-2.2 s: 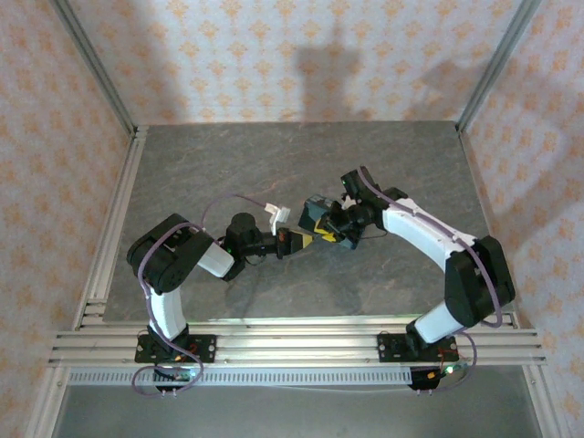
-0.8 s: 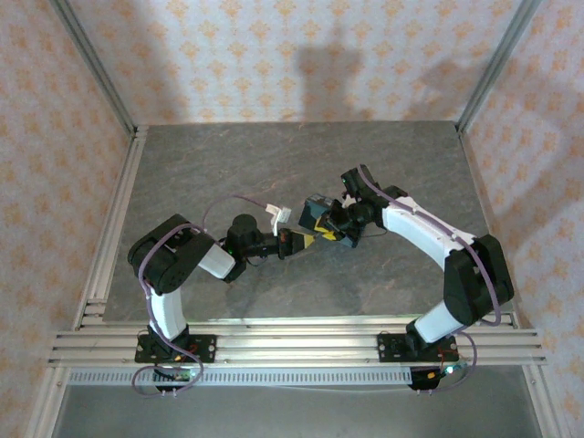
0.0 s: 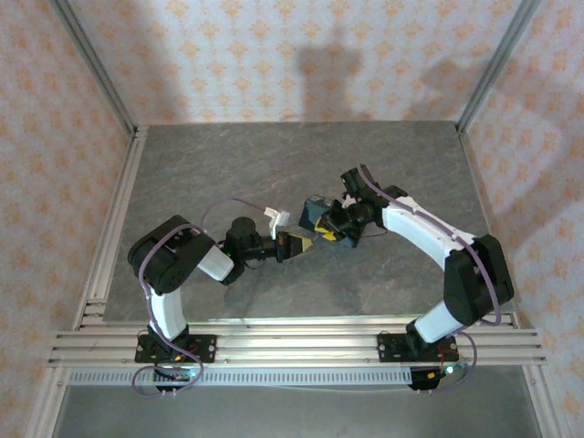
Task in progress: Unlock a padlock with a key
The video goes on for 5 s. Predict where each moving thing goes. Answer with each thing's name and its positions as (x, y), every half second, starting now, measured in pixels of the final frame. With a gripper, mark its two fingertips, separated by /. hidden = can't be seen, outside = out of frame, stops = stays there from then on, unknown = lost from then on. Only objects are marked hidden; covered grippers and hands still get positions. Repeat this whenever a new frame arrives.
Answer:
robot's left gripper: (312, 242)/(312, 242) (313, 239)/(313, 239) (313, 238)/(313, 238) (313, 239)/(313, 239) (312, 240)/(312, 240) (313, 238)/(313, 238) (316, 236)/(316, 236) (317, 233)/(318, 233) (318, 232)/(318, 232) (312, 236)/(316, 238) (306, 233)/(310, 234)

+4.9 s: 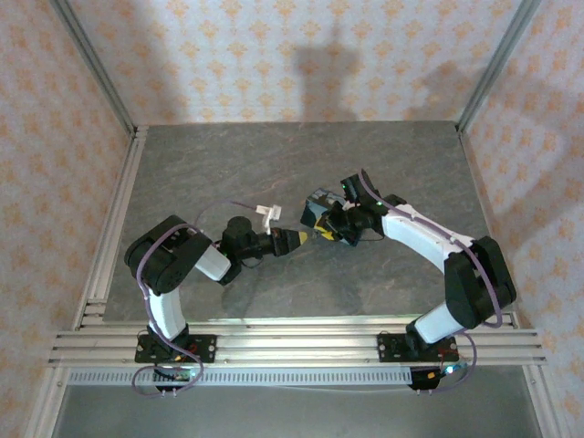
small blue padlock: (323, 233) (323, 233) (324, 233) (323, 238) (321, 243) (320, 247) (318, 250) (316, 252) (314, 254) (311, 254) (309, 255)
small silver key: (314, 235) (316, 234) (318, 234) (316, 240) (315, 247) (313, 252) (311, 254) (310, 257) (307, 258) stops
robot's left gripper: (304, 234)/(308, 235) (312, 228)/(315, 230) (316, 231)/(318, 233) (319, 233)/(320, 234) (318, 238)/(318, 238) (313, 253)/(313, 253) (313, 253)/(313, 253) (314, 258)/(314, 258) (308, 259)/(308, 259) stops
robot's right gripper: (320, 229)/(324, 230) (321, 229)/(324, 231) (321, 228)/(324, 230) (320, 228)/(324, 230) (318, 231)/(325, 235) (317, 238)/(328, 243) (323, 250)/(337, 257) (323, 242)/(337, 249) (315, 241)/(328, 248) (314, 245)/(328, 252) (311, 248)/(325, 255)

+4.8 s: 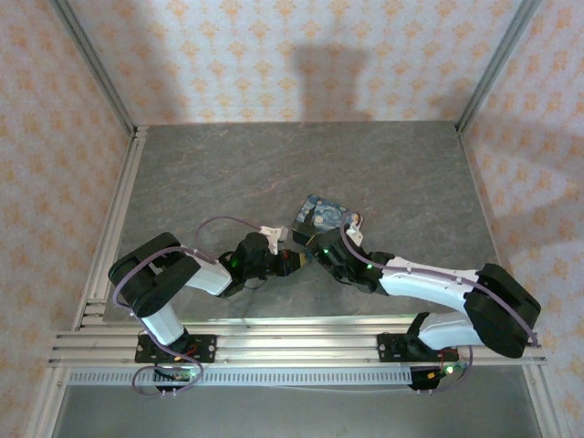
robot's right gripper: (314, 244)/(328, 250) (309, 247)/(322, 253) (306, 245)/(319, 251) (309, 246)/(313, 248) (307, 245)/(317, 250) (306, 246)/(316, 251) (308, 247)/(313, 250) (310, 249)/(315, 251) (313, 250)/(319, 254) (310, 251)/(324, 259) (322, 244)/(337, 253)

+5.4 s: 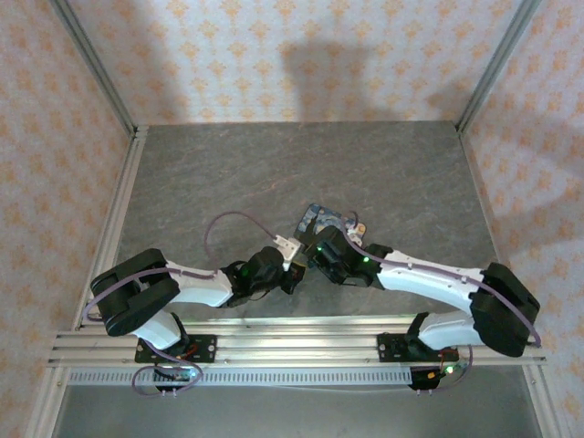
robot's left gripper: (307, 267)/(307, 267) (308, 266)/(308, 266) (311, 268)/(311, 268) (310, 268)/(310, 268) (309, 268)/(309, 268) (320, 272)/(320, 273) (315, 261)/(315, 262) (317, 261)/(317, 261) (312, 262)/(312, 262) stops
robot's right gripper: (313, 254)/(328, 261) (309, 255)/(322, 263) (314, 257)/(320, 261) (315, 257)/(320, 260) (311, 257)/(316, 260) (322, 262)/(327, 264) (316, 253)/(329, 257) (319, 250)/(335, 255) (321, 245)/(337, 250) (324, 249)/(339, 256) (317, 251)/(329, 258)

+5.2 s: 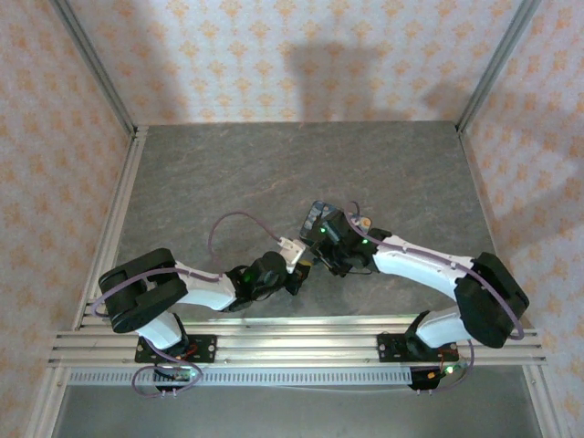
blue Starry Night tin box: (335, 226) (333, 226) (332, 223) (331, 219) (315, 213) (273, 215) (284, 218) (281, 216) (280, 215) (266, 214) (251, 214)
small blue padlock: (317, 256) (315, 257) (318, 255) (325, 245) (300, 235) (271, 249) (305, 238) (306, 232) (306, 226) (297, 225) (293, 223)
small silver key: (313, 262) (311, 263) (315, 261) (326, 255) (302, 242) (274, 255) (307, 248) (308, 241) (304, 236) (293, 234) (288, 232)
robot's left gripper: (312, 264)/(312, 264) (310, 265)/(310, 265) (307, 262)/(311, 265) (293, 255)/(301, 260) (264, 253)/(274, 257) (233, 255)/(244, 257) (246, 249)/(257, 251) (267, 240)/(277, 241) (266, 236)/(276, 237) (258, 232)/(268, 233) (248, 232)/(260, 232)
robot's right gripper: (317, 253)/(328, 259) (318, 258)/(321, 259) (318, 255)/(318, 255) (338, 243)/(338, 243) (302, 228)/(302, 228) (271, 243)/(272, 243) (313, 233)/(314, 233) (310, 227)/(310, 227) (311, 220)/(311, 220) (284, 226)/(285, 226) (299, 217)/(300, 217)

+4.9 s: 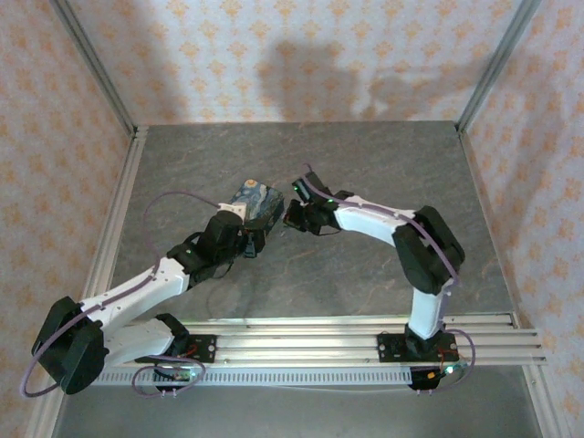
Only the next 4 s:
small blue padlock: (288, 224) (311, 219) (320, 239) stops
small silver key: (283, 233) (310, 228) (326, 246) stops
robot's left gripper: (251, 232)/(262, 233) (217, 206)/(249, 206) (191, 199)/(223, 195) (172, 172)/(206, 169) (184, 189)/(216, 189) (181, 183)/(213, 182) (176, 184)/(209, 183) (174, 202)/(206, 200) (179, 206)/(211, 205)
robot's right gripper: (291, 221)/(291, 221) (315, 221)/(315, 221) (316, 228)/(333, 224) (377, 182)/(414, 178) (411, 214)/(445, 220) (413, 212)/(446, 221) (404, 202)/(437, 207) stops

